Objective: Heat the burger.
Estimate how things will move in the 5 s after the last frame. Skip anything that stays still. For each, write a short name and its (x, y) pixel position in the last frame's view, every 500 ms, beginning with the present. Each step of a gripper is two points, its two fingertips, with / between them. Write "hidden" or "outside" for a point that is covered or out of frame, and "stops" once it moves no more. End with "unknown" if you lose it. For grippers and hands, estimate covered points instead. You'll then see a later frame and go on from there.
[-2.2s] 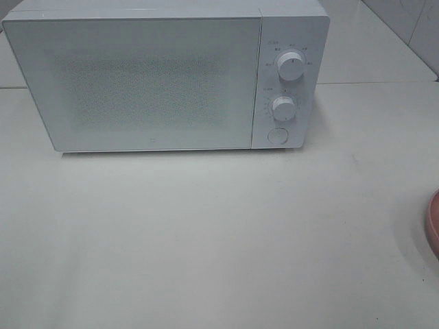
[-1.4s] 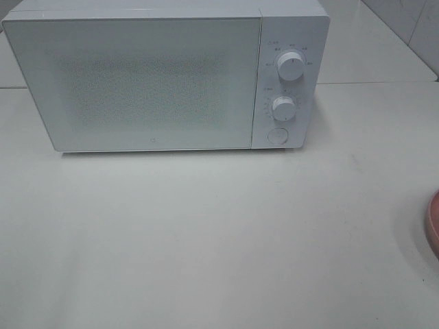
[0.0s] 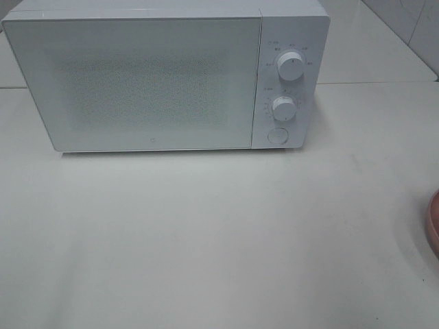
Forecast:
black robot gripper: outside outside (410, 67)/(416, 67) (363, 87)/(368, 87) (320, 111)/(325, 111) (297, 132)/(303, 132) (306, 131)/(311, 133) (308, 143)/(311, 148) (303, 155)/(304, 161) (290, 157)/(290, 163) (283, 150)/(283, 156)

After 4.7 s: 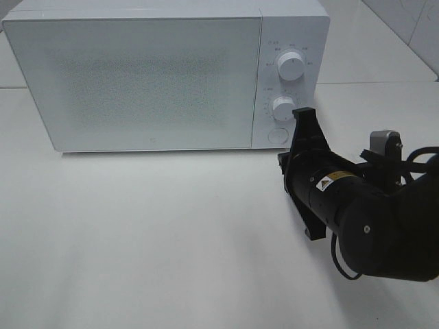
white microwave door: (141, 85) (141, 85) (141, 85) (141, 85) (139, 88) (132, 105) (125, 121) (93, 146) (63, 164) (54, 168) (52, 169)
black robot gripper: (283, 156)/(283, 162) (283, 146)/(283, 151) (282, 140)/(282, 144) (280, 137)/(280, 141) (278, 135)/(278, 139) (277, 134)/(277, 139) (276, 134)/(276, 138) (276, 134)/(276, 138) (274, 132)/(275, 137) (271, 129)/(272, 134) (275, 155)/(278, 157)

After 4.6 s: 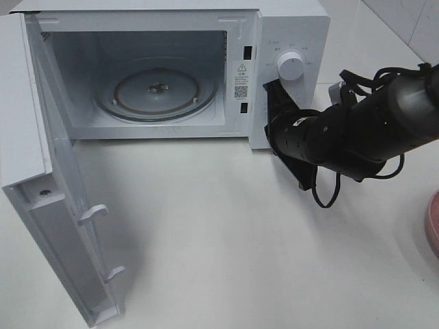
black robot gripper: (270, 129)/(272, 134) (277, 161)/(280, 163) (283, 193)/(288, 193) (329, 206)/(334, 205) (395, 205)/(400, 204) (419, 217)/(425, 216) (418, 233)/(426, 230) (417, 242)/(431, 236) (416, 251)/(436, 242) (427, 256)/(438, 241) (437, 254)/(438, 240)

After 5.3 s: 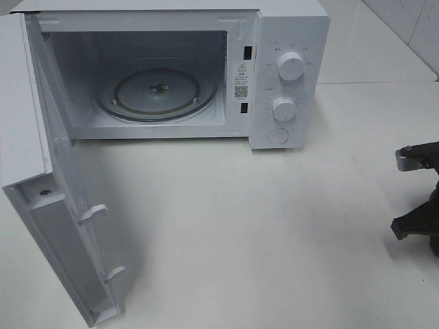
pink plate: hidden hidden hidden hidden (438, 228) (429, 219) (418, 211) (374, 203) (324, 196) (289, 184) (273, 182)
burger: hidden hidden hidden hidden hidden hidden hidden (381, 175) (322, 169) (277, 155) (258, 154)
black robot gripper: (438, 254)/(438, 240) (438, 250)/(438, 240) (438, 247)/(438, 238) (438, 244)/(438, 235) (438, 241)/(438, 233) (418, 248)/(420, 239) (398, 255)/(401, 245) (369, 250)/(370, 240) (331, 241)/(332, 231) (304, 224)/(305, 214) (293, 220)/(295, 210)

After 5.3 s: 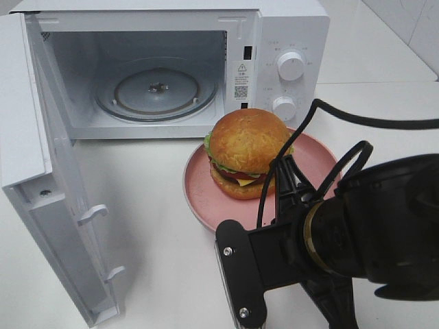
pink plate: (263, 182) (254, 170) (240, 163) (233, 157) (232, 157) (218, 156) (189, 142) (175, 133) (165, 118) (161, 105) (163, 94)
burger: (248, 154) (239, 142) (224, 135) (219, 130) (218, 130) (203, 130) (177, 116) (165, 108) (156, 94) (154, 81) (154, 70)
black robot gripper: (288, 218)/(289, 208) (283, 203)/(284, 192) (274, 191)/(275, 181) (271, 184)/(273, 173) (270, 183)/(272, 172) (253, 180)/(254, 170) (220, 165)/(221, 155) (202, 153)/(204, 144) (188, 138)/(189, 129) (179, 122)/(180, 114) (172, 111)/(173, 104)

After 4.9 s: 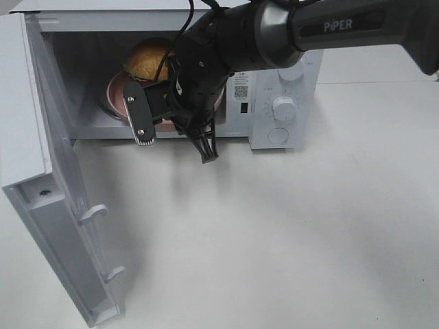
pink plate: (165, 95) (154, 90) (163, 88) (163, 84) stops
burger: (156, 71) (147, 65) (156, 64) stops
black robot gripper: (174, 112)/(175, 105) (163, 107)/(164, 99) (171, 105)/(172, 97) (172, 100)/(173, 93) (173, 105)/(172, 91) (182, 126)/(177, 79) (189, 124)/(185, 71) (207, 130)/(209, 74) (233, 151)/(247, 93) (286, 184)/(323, 182) (342, 208)/(401, 230)

